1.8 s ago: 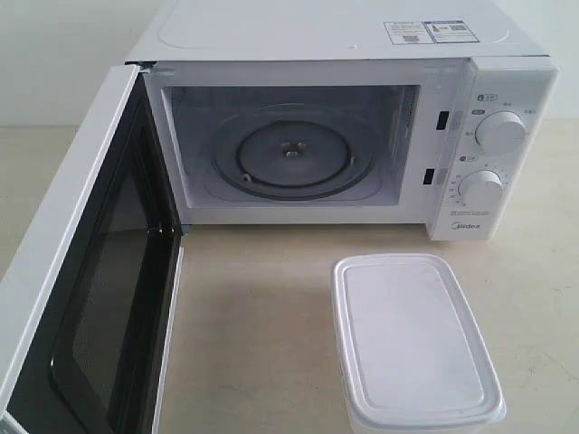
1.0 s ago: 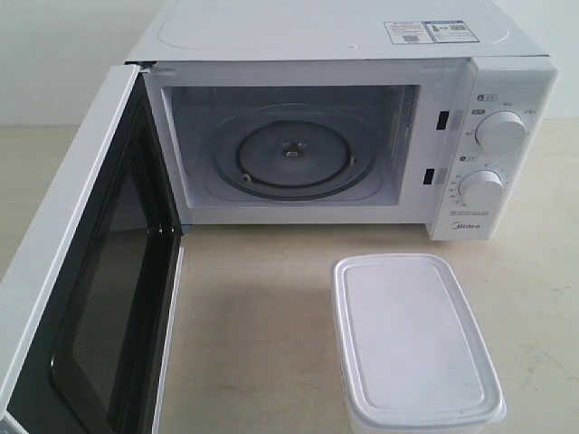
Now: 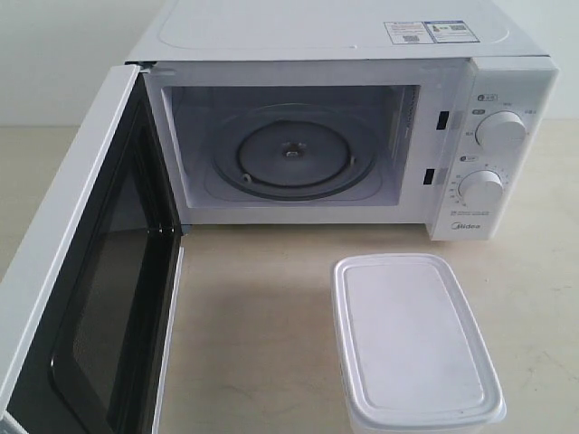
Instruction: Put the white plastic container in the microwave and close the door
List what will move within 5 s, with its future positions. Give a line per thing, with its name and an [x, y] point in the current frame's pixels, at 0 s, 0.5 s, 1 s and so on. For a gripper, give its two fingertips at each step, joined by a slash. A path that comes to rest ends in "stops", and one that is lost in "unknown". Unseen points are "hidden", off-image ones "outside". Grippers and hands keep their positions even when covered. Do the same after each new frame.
white plastic container: [414, 345] [414, 345] [414, 345] [414, 345] [414, 345] [414, 345] [414, 345] [414, 345] [401, 314] [387, 280] [370, 251]
robot's right gripper: outside outside outside [481, 303]/[481, 303] [473, 264]/[480, 280] [469, 299]/[484, 325] [470, 310]/[487, 335] [455, 317]/[473, 340] [452, 327]/[464, 341] [449, 319]/[452, 323] [433, 255]/[435, 258]

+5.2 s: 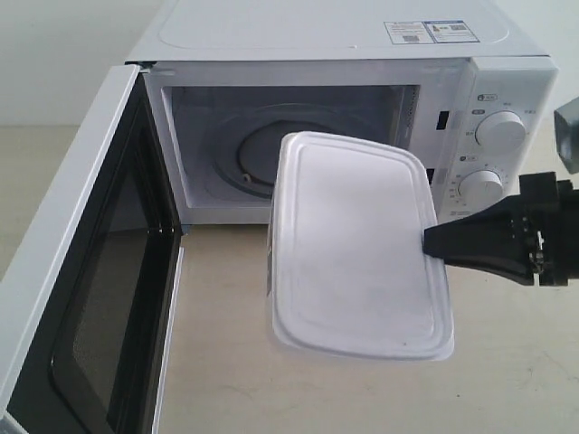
white plastic container: [358, 248] [354, 210] [365, 188] [379, 200] [382, 230] [334, 207] [289, 180] [284, 149] [278, 132] [276, 135] [295, 138]
robot's right gripper: [426, 245]/[428, 248] [438, 175]/[440, 177] [442, 187]/[445, 189] [418, 209]/[421, 211] [447, 259]/[449, 262] [362, 241]/[363, 244] [331, 198]/[333, 201] [308, 155]/[309, 158] [305, 126]/[306, 129] [301, 142]/[302, 145] [304, 121]/[316, 148]

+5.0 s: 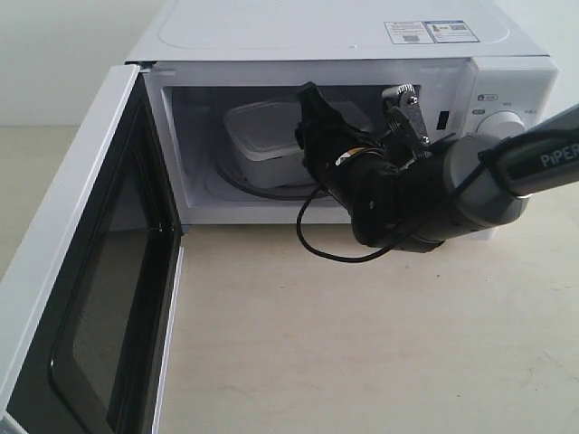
robot's right gripper: [303, 121]/[316, 148] [261, 148]/[281, 168] [265, 207]/[265, 207] [265, 186]/[265, 186] [253, 165]/[253, 165] [246, 166]/[247, 166] [289, 211]/[289, 211] [383, 272]/[383, 272] [435, 299]/[435, 299] [440, 297]/[440, 297] [440, 297]/[440, 297]

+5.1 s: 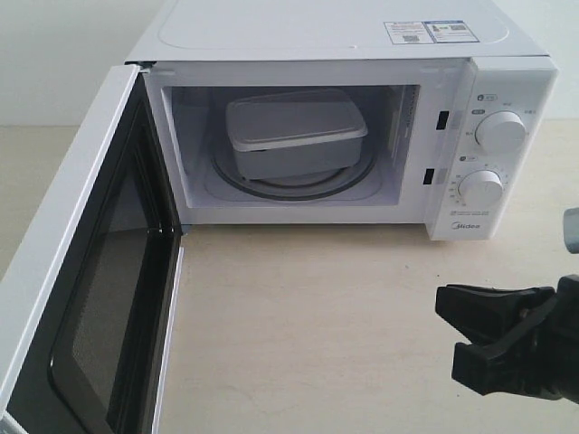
microwave door: [98, 280] [98, 280] [103, 280] [109, 280] [114, 280] [215, 252] [280, 231] [291, 222] [301, 198] [303, 167] [303, 171]
robot's left gripper: outside outside outside outside [61, 282]/[63, 282] [190, 225]/[192, 225] [166, 229]/[169, 231] [182, 197]/[185, 199] [219, 122]/[222, 123] [232, 96]/[235, 97] [234, 101]/[237, 102]
robot's right gripper: [440, 297]/[440, 297] [439, 292]/[439, 292] [439, 287]/[439, 287] [422, 240]/[422, 240] [491, 126]/[491, 126] [571, 115]/[571, 115] [577, 146]/[577, 146] [577, 149]/[577, 149] [576, 145]/[576, 145] [506, 149]/[507, 149] [381, 135]/[381, 135]

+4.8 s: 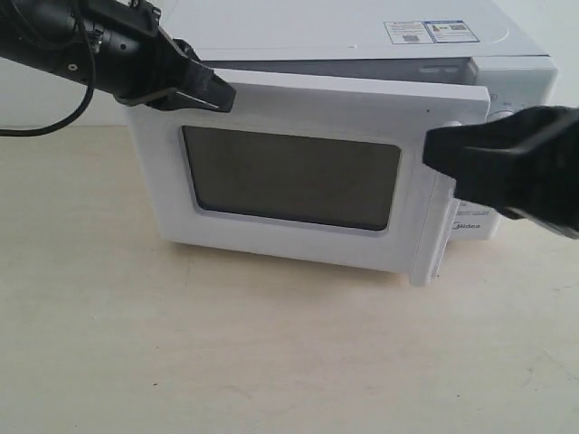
microwave door: [303, 170] [303, 171] [303, 173] [303, 174] [303, 168] [299, 159] [299, 161] [297, 157] [295, 153] stops
robot's left gripper: [234, 101]/[237, 101] [235, 139]/[237, 140] [123, 67]/[126, 68] outside outside outside outside outside outside outside outside
robot's right gripper: [429, 143]/[429, 143] [354, 145]/[354, 145] [404, 93]/[404, 93] [440, 112]/[440, 112] [434, 116]/[434, 116] [431, 105]/[431, 105] [412, 100]/[412, 100] [390, 83]/[390, 83] [408, 78]/[408, 78] [405, 82]/[405, 82] [445, 10]/[445, 10]

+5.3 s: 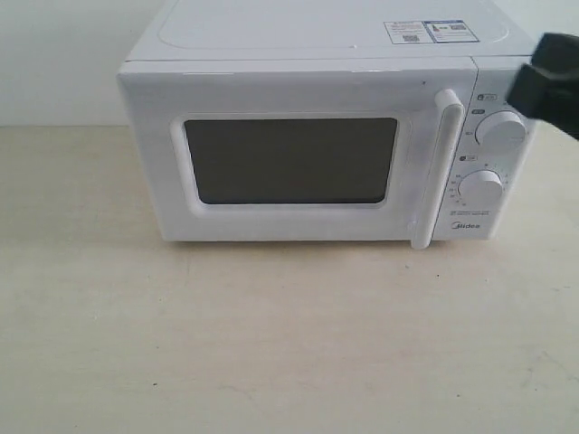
robot's right gripper: [545, 40]/[545, 40] outside outside stops

